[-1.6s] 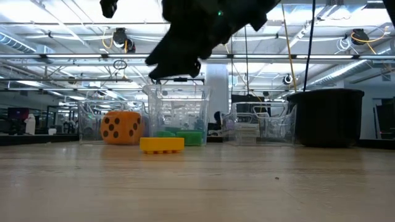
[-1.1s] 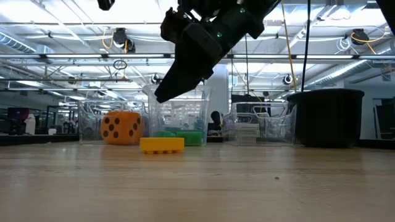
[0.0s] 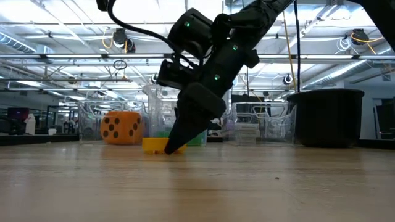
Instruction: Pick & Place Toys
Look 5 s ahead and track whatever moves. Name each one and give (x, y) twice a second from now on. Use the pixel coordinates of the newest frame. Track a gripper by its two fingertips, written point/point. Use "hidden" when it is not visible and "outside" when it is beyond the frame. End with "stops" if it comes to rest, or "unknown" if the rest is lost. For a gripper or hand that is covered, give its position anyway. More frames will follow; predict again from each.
yellow toy building brick: (164, 145) hidden hidden hidden hidden hidden hidden hidden hidden hidden (180, 12)
robot's left gripper: outside outside outside outside outside outside outside outside outside outside (186, 10)/(190, 1)
robot's right gripper: (167, 148)/(168, 145) (162, 136)/(164, 138) (150, 64)/(154, 74) outside outside outside outside outside outside outside (201, 17)/(199, 40)

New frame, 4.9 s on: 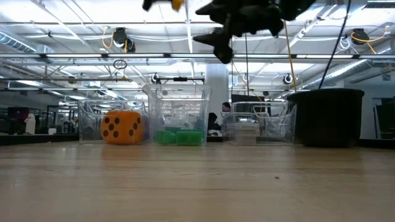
yellow toy building brick: (177, 2) (184, 64) (181, 103) (178, 121) (177, 131) stops
robot's left gripper: outside (191, 73)/(196, 69) (185, 109)/(191, 107) (182, 116)/(189, 114) (195, 83)/(206, 75) (197, 2)/outside outside outside (93, 1)/outside (101, 37)/(100, 36) (101, 56)/(101, 55)
robot's right gripper: (195, 11)/(193, 35) (251, 18)/(246, 39) (261, 26)/(259, 44) (262, 28)/(259, 46) (261, 25)/(259, 43) (277, 5)/(276, 22) (310, 8)/(310, 24) (296, 54)/(298, 70) (295, 60)/(295, 76) (294, 72)/(296, 84) (295, 76)/(295, 77)

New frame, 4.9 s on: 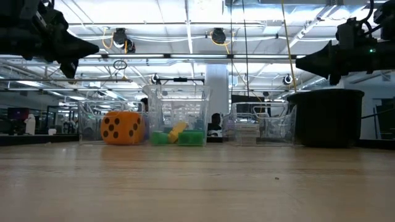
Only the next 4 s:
robot's left gripper: (100, 50)/(100, 50) (101, 65)/(101, 64) (102, 65)/(102, 65) (101, 70)/(101, 68) (107, 72)/(107, 70) stops

